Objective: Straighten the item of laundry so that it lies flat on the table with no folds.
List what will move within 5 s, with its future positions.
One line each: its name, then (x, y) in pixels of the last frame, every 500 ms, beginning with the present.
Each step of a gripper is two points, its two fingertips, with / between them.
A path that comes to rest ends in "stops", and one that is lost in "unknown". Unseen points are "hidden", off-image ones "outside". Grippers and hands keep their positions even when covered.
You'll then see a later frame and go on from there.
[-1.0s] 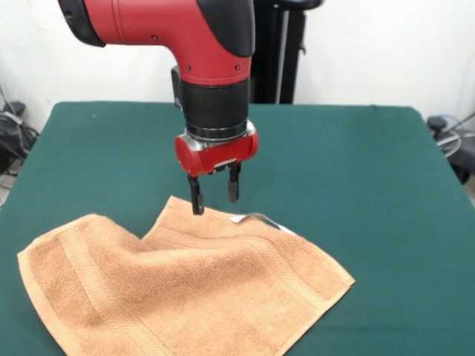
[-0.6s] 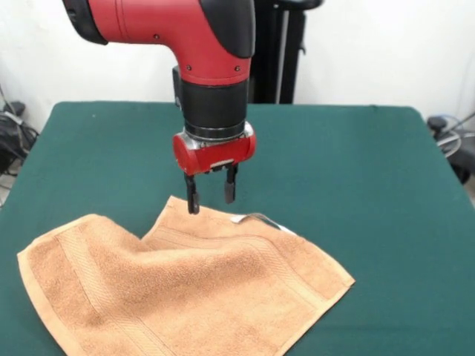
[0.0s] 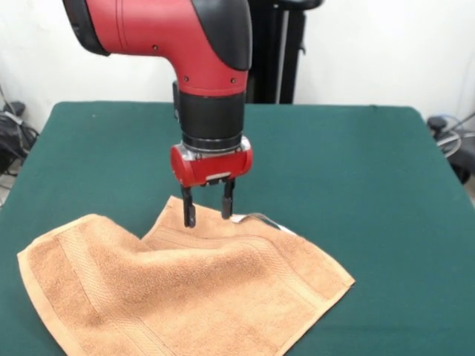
orange towel: (179, 295) (179, 295) (179, 295) (179, 295) (180, 295) (182, 290) (202, 263) (213, 244) (219, 239) stops
robot gripper: (190, 226)/(226, 218) (193, 240)/(227, 232) (193, 243)/(225, 235) (203, 242)/(221, 238) (207, 241)/(220, 238) (208, 215)/(222, 213) (232, 181)/(245, 179) (243, 167)/(255, 164) (243, 156)/(273, 152) (251, 139)/(283, 136) (254, 121)/(286, 119)

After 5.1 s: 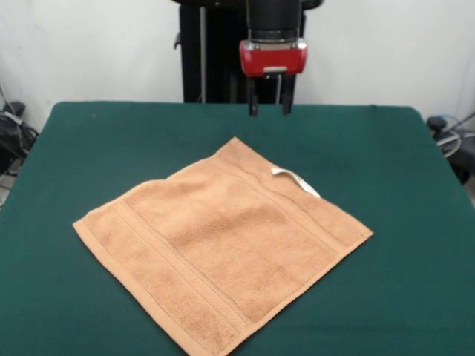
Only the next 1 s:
robot gripper: (254, 116)/(286, 114) (260, 85)/(293, 82) (261, 65)/(297, 63)

